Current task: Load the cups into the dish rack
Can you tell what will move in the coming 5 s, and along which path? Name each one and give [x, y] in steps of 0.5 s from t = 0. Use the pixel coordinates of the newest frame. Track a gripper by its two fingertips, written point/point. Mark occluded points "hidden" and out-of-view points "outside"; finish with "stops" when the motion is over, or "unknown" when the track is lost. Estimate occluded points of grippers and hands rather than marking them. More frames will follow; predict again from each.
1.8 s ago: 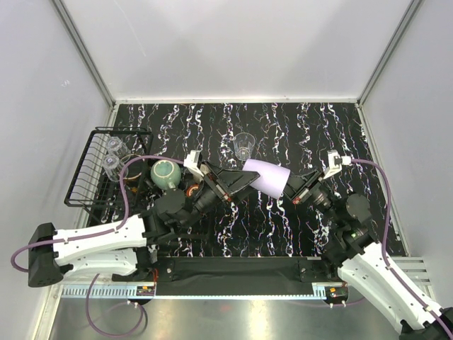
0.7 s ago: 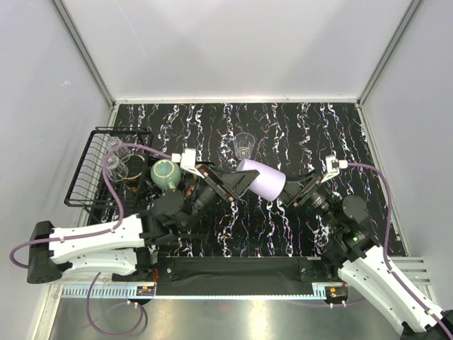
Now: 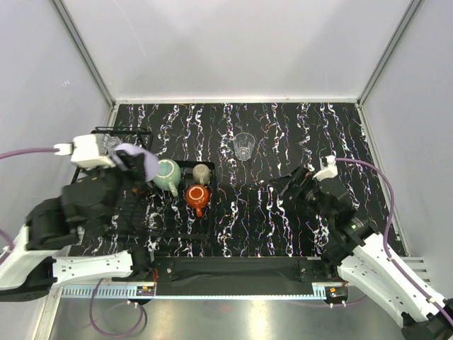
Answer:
lavender plastic cup: [137, 162] [128, 175] hidden hidden hidden hidden hidden [162, 210] hidden hidden hidden
robot's left gripper: [119, 156]/[141, 153] [112, 168]/[135, 167] [166, 177]/[186, 180] [162, 193]/[181, 190] [153, 197]/[170, 189] [149, 202]/[166, 194] [149, 202]/[172, 189] [159, 192]/[183, 178] [173, 186]/[181, 184] [182, 204]/[182, 204] [174, 203]/[174, 203]
robot's right gripper: [271, 181]/[286, 188] [268, 180]/[283, 188] [271, 181]/[286, 189] [271, 182]/[286, 190] [270, 183]/[285, 191] [268, 184]/[284, 192] [268, 185]/[284, 193] [263, 180]/[280, 189] [248, 154]/[269, 161] [246, 145]/[268, 152] [246, 149]/[268, 156]

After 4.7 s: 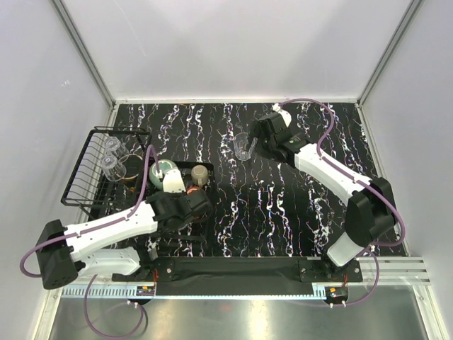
clear glass tumbler: [244, 146] [244, 146] [244, 146] [244, 146] [244, 146] [240, 149] [244, 155] [249, 160] [253, 164] [256, 168] [254, 168]
robot's left gripper: [180, 206]/[180, 206] [171, 203]/[171, 203] [164, 202]/[164, 202] [161, 198]/[178, 190] [180, 193]/[200, 187] [192, 190]/[213, 185] [204, 188]/[222, 181] [233, 187]/[240, 179] [248, 179]/[250, 170] [242, 171]/[247, 162] [244, 168]/[249, 160]
robot's right gripper: [246, 147]/[267, 154] [246, 148]/[268, 155] [245, 151]/[266, 157] [244, 139]/[264, 147] [245, 147]/[257, 152] [250, 151]/[250, 151] [258, 166]/[258, 166] [266, 158]/[266, 158] [260, 164]/[260, 164] stops

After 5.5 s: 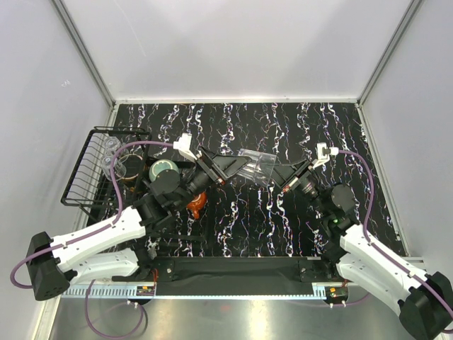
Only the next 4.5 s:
clear glass tumbler: [256, 166] [250, 170] [234, 180] [197, 206] [176, 219] [174, 221] [175, 221] [178, 221] [180, 223] [181, 223]
robot's left gripper: [245, 164]/[249, 158] [244, 166]/[249, 160] [217, 171]/[230, 169] [174, 203]/[193, 201] [161, 210]/[180, 206] [161, 209]/[179, 204] [162, 210]/[180, 205] [160, 212]/[185, 204] [187, 204]/[209, 199] [209, 203]/[228, 202]
robot's right gripper: [261, 164]/[261, 164] [258, 169]/[261, 166] [276, 171]/[287, 179] [280, 171]/[293, 180] [280, 172]/[293, 181] [277, 172]/[291, 181] [275, 172]/[289, 181] [274, 174]/[288, 183] [280, 184]/[296, 195] [285, 196]/[301, 208]

